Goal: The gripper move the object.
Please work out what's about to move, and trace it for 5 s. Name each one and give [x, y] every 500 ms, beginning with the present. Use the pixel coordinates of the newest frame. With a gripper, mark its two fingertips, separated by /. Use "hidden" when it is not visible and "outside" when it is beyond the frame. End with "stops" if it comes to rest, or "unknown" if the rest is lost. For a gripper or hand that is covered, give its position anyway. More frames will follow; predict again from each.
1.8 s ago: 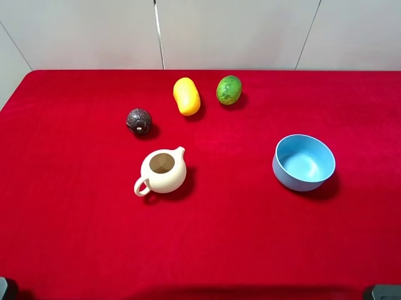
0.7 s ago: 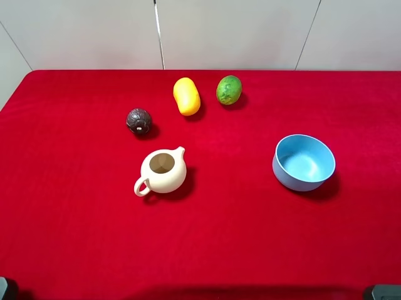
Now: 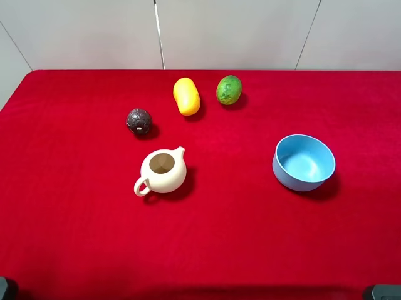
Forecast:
dark purple mangosteen: [139, 121] [139, 121] [139, 121] [139, 121] [139, 121] [139, 121] [139, 121] [138, 120] [137, 117] [135, 114] [143, 100]
black robot gripper: outside outside [4, 101]/[48, 109] [47, 90]/[97, 100] [84, 94]/[129, 104] [108, 107]/[149, 120] [117, 117]/[155, 129] [121, 119]/[156, 131] [122, 117]/[153, 127] [124, 114]/[150, 123] [132, 100]/[159, 108]

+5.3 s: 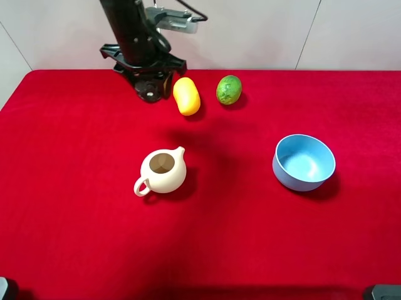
dark purple mangosteen: [150, 88] [173, 78] [195, 81] [222, 94] [236, 111] [245, 125] [250, 137] [249, 144] [249, 144] [249, 147] [249, 149]
black robot gripper: [138, 89]/[167, 97] [161, 78]/[191, 88] [182, 79]/[212, 91] [210, 93]/[238, 106] [225, 109]/[251, 123] [234, 123]/[259, 138] [239, 135]/[263, 149] [239, 142]/[262, 157] [239, 142]/[262, 157] [237, 138]/[264, 158] [234, 134]/[266, 159]

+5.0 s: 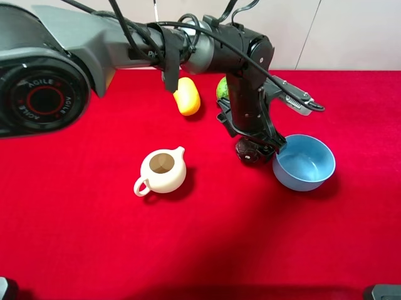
black robot gripper: [234, 134]/[266, 159] [231, 120]/[266, 150] [229, 95]/[269, 128] [226, 56]/[277, 89] [212, 22]/[271, 56] [134, 22]/[194, 66] [56, 40]/[103, 101] [13, 50]/[53, 120] outside outside outside

